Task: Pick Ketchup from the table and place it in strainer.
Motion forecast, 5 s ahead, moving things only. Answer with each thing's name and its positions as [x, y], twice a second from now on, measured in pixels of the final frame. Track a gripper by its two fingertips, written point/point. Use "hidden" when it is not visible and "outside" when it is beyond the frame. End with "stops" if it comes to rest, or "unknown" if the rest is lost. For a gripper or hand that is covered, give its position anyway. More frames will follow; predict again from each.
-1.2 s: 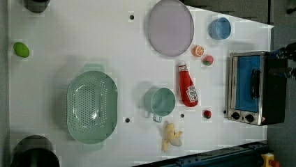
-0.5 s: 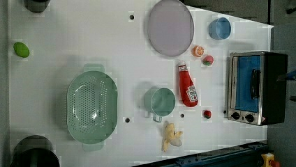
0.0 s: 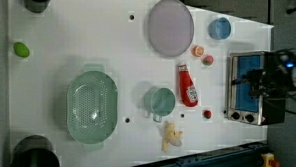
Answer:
red ketchup bottle: [187, 86] [187, 86] [187, 86] [187, 86] [188, 85] [191, 83] [194, 81] [174, 89] [110, 112] [89, 111] [89, 111]
black robot gripper: [232, 83]/[249, 94] [213, 85]/[225, 89] [198, 88]/[208, 88] [187, 92]/[197, 91] [179, 93]/[190, 92] [180, 92]/[191, 93] [181, 92]/[192, 93] [160, 101]/[170, 103] [99, 126]/[110, 127] [107, 119]/[119, 120] [160, 102]/[170, 107]

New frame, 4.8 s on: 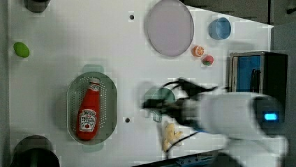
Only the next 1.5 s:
black robot gripper: [143, 105]/[153, 108] [185, 97]/[196, 107] [228, 89]/[238, 105] [265, 82]/[276, 104]

